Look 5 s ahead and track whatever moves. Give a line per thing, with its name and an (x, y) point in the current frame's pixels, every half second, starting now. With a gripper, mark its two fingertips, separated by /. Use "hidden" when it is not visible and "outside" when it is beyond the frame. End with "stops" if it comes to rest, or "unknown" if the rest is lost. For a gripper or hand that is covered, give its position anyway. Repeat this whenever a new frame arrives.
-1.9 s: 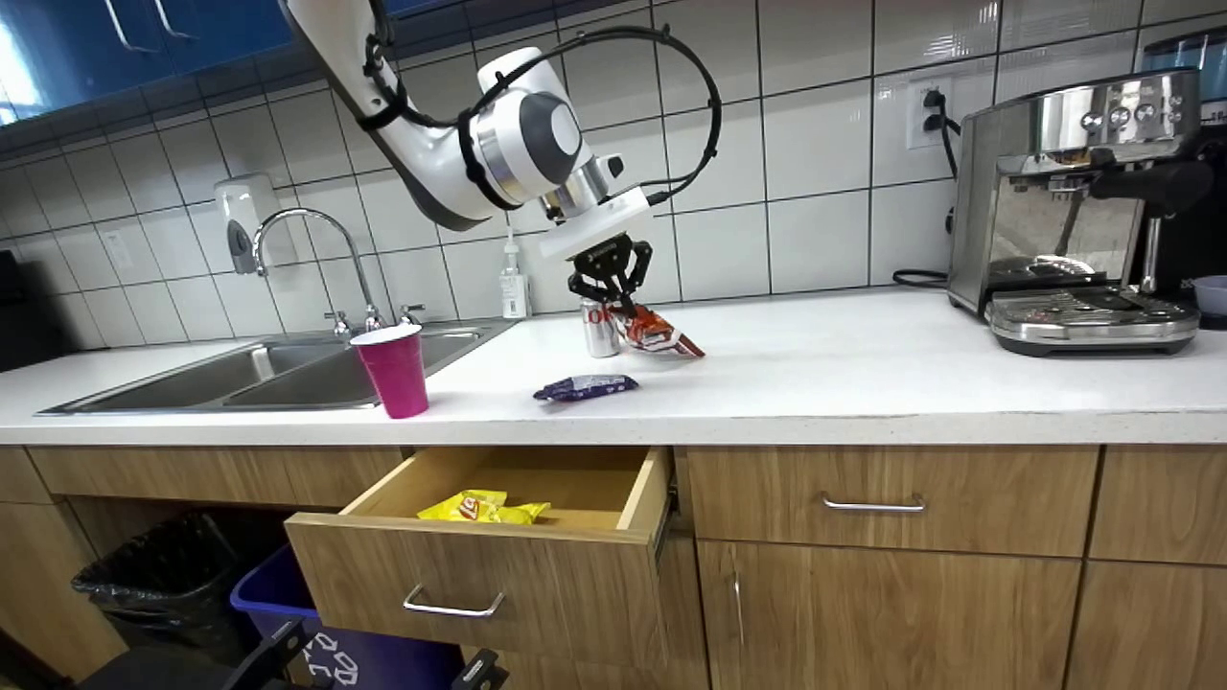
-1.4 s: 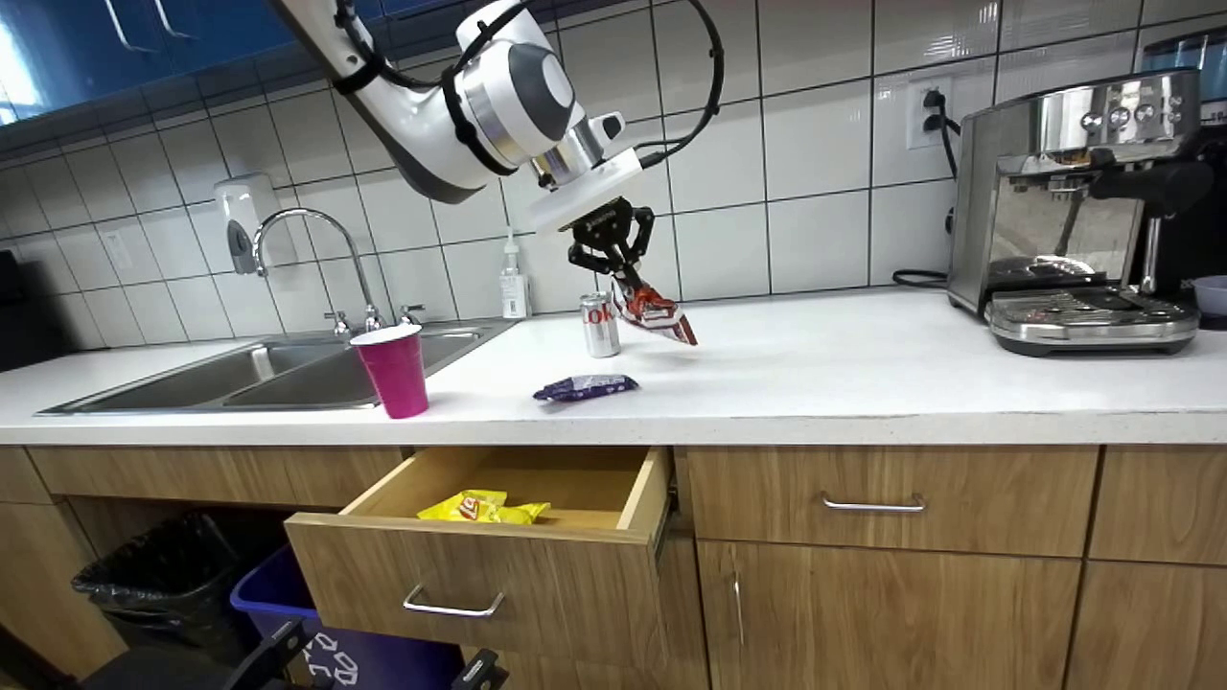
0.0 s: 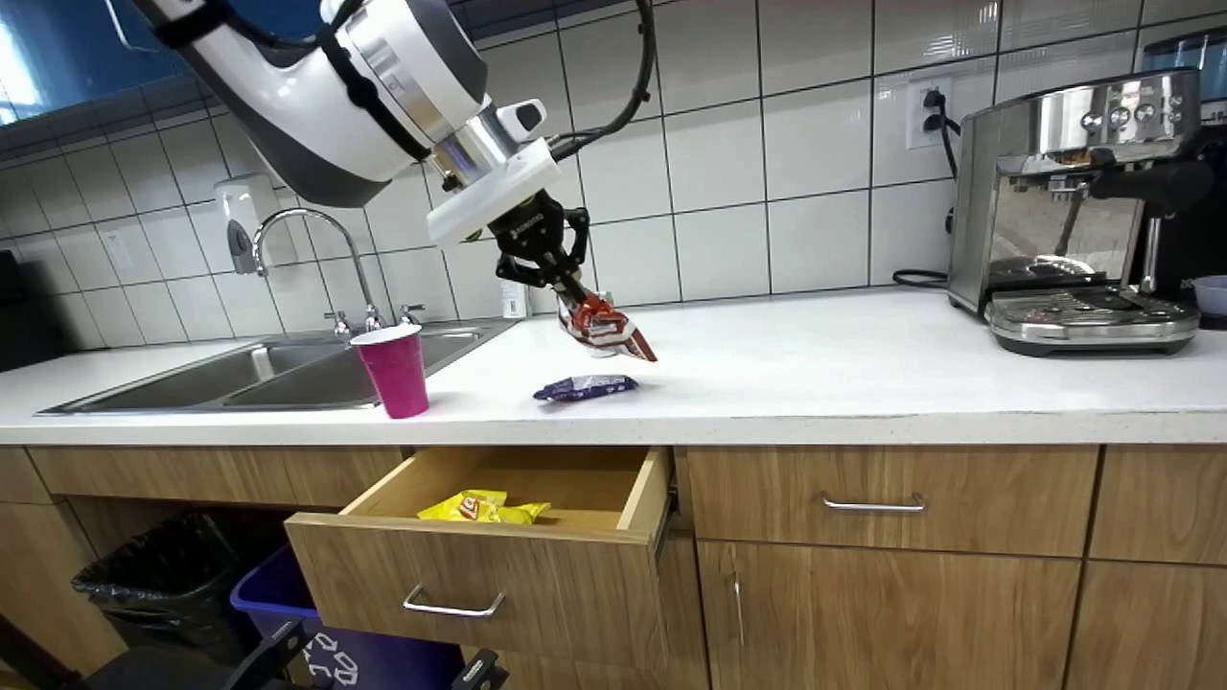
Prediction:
red chip bag: (604, 326) (583, 342) (564, 359) (555, 377) (546, 395) (540, 418) (536, 449) (538, 474) (554, 483) (569, 487) (555, 504)
gripper: (582, 299)/(581, 299) (558, 308)/(557, 309) (539, 327)/(538, 327) (517, 345)/(516, 345) (511, 358)/(510, 359) (513, 378)/(513, 379) (513, 409)/(512, 410) (512, 439)/(512, 439) (536, 447)/(535, 448) (552, 453)/(552, 454) (570, 453)/(548, 463)

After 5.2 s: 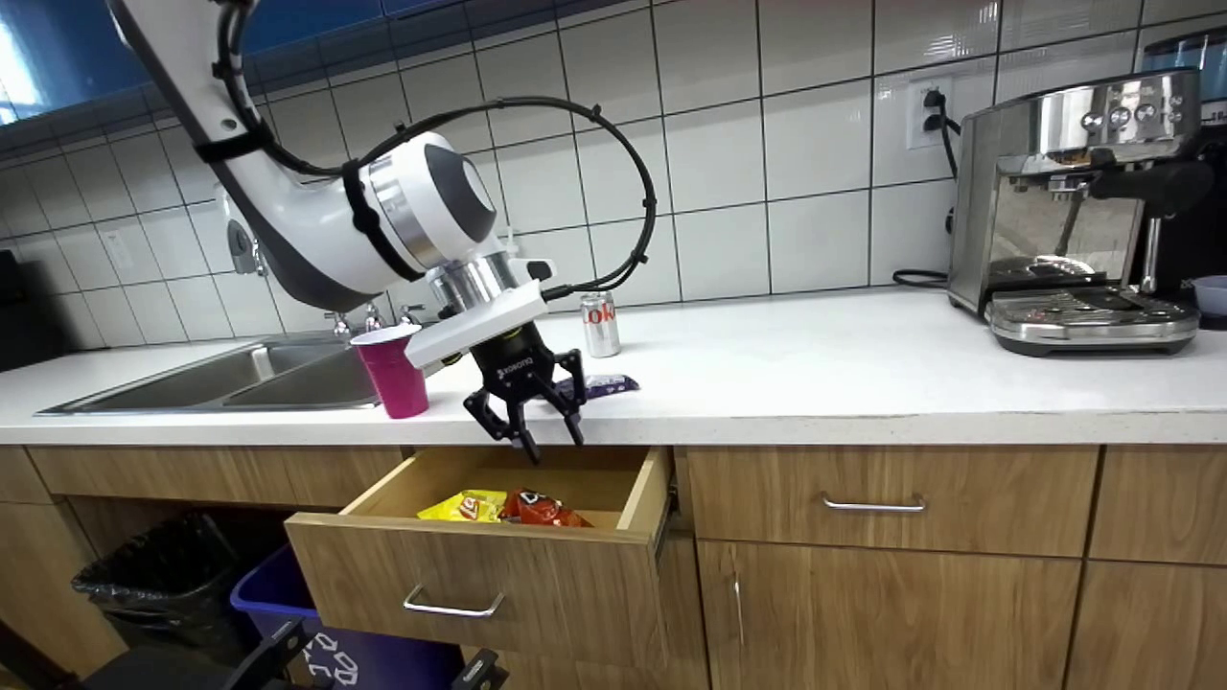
gripper: (577, 445)/(539, 462) (586, 430)/(517, 459) (540, 449)/(469, 461) (509, 438)/(434, 441) (483, 443)/(404, 442) (482, 443)/(402, 443) (482, 443)/(402, 443) (482, 445)/(402, 444) (465, 461)/(387, 455) (453, 481)/(372, 473) (448, 506)/(365, 496)

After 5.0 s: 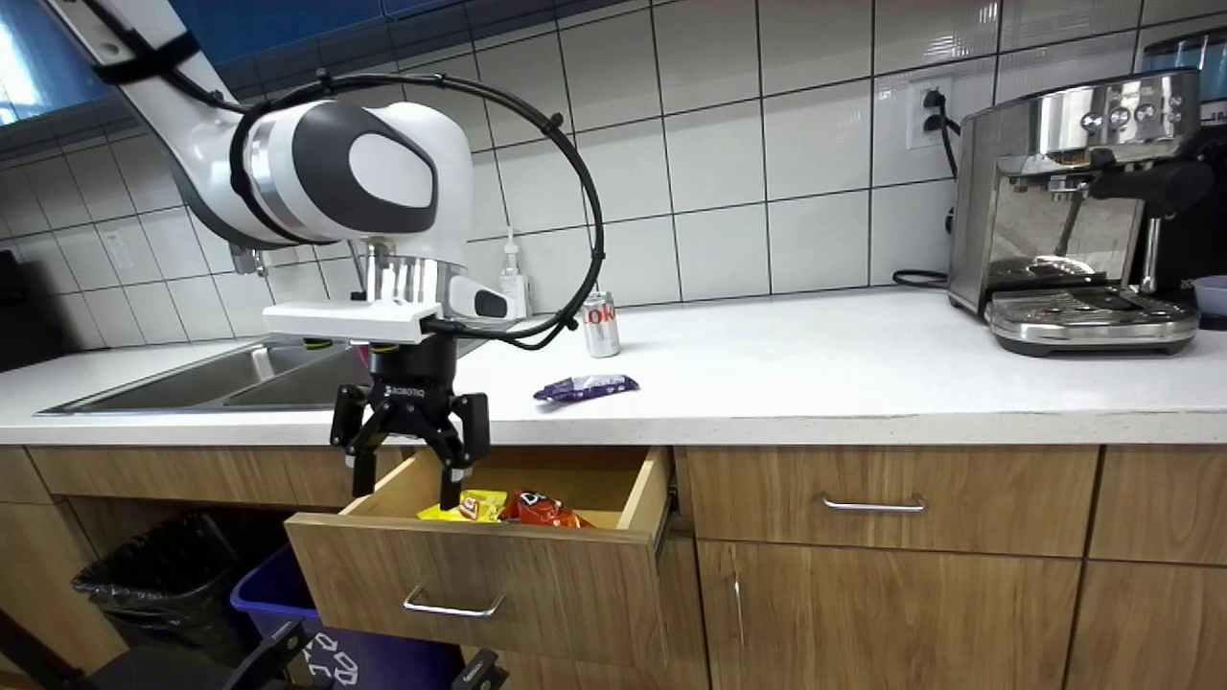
red chip bag: (544, 514) (544, 514) (544, 514) (544, 514) (545, 513) (549, 507) (552, 499) (556, 490) (560, 482) (564, 475) hidden
wooden drawer: (491, 548) (491, 548) (491, 548) (491, 548) (493, 547) (497, 542) (503, 535) (509, 529) (515, 522) (523, 514) (532, 506)
yellow chip bag: (479, 510) (479, 510) (479, 510) (479, 510) (480, 509) (484, 504) (491, 495) (499, 486) (507, 478) (516, 471) hidden
gripper: (448, 506)/(365, 496) (449, 527)/(364, 518) (466, 548)/(378, 545) (494, 551)/(405, 558) (506, 545)/(420, 555) (514, 539)/(431, 548) (526, 529)/(448, 536) (536, 519)/(463, 524) (547, 510)/(477, 514) (557, 495)/(491, 500) (571, 478)/(508, 484)

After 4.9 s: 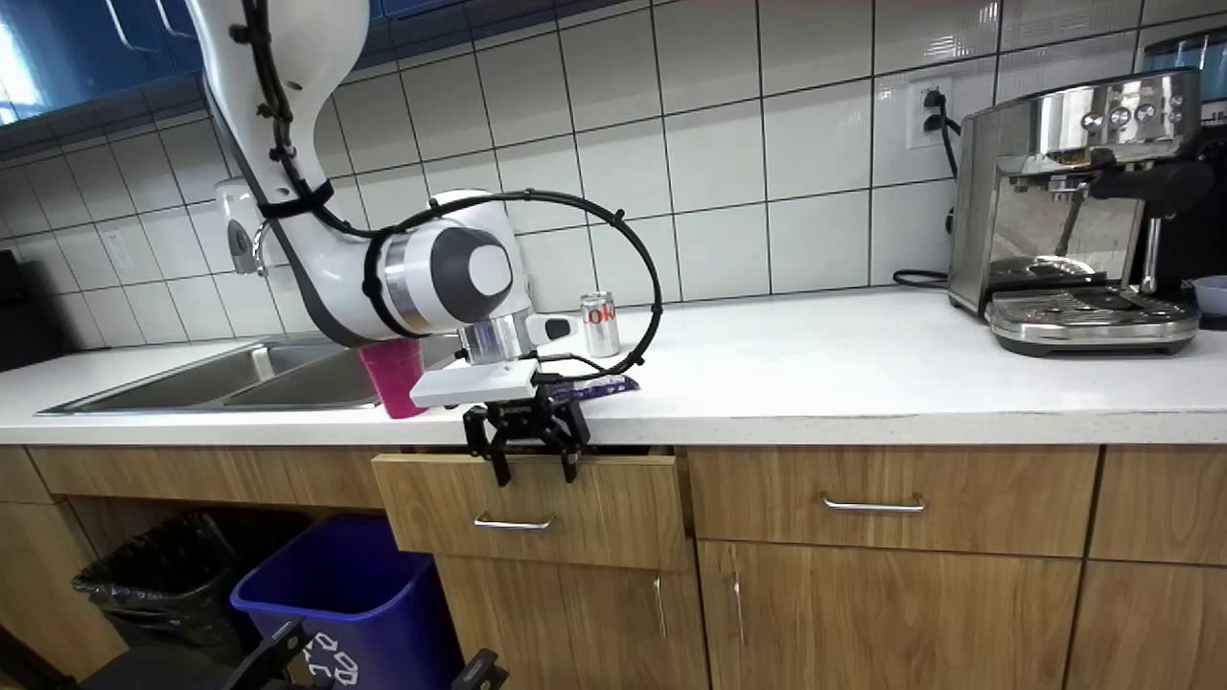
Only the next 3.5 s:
gripper: (569, 480)/(505, 486) (581, 474)/(520, 480) (584, 477)/(522, 482) (571, 465)/(510, 469) (557, 461)/(494, 462) (535, 452)/(469, 451) (511, 416)/(441, 417) (495, 375)/(423, 378)

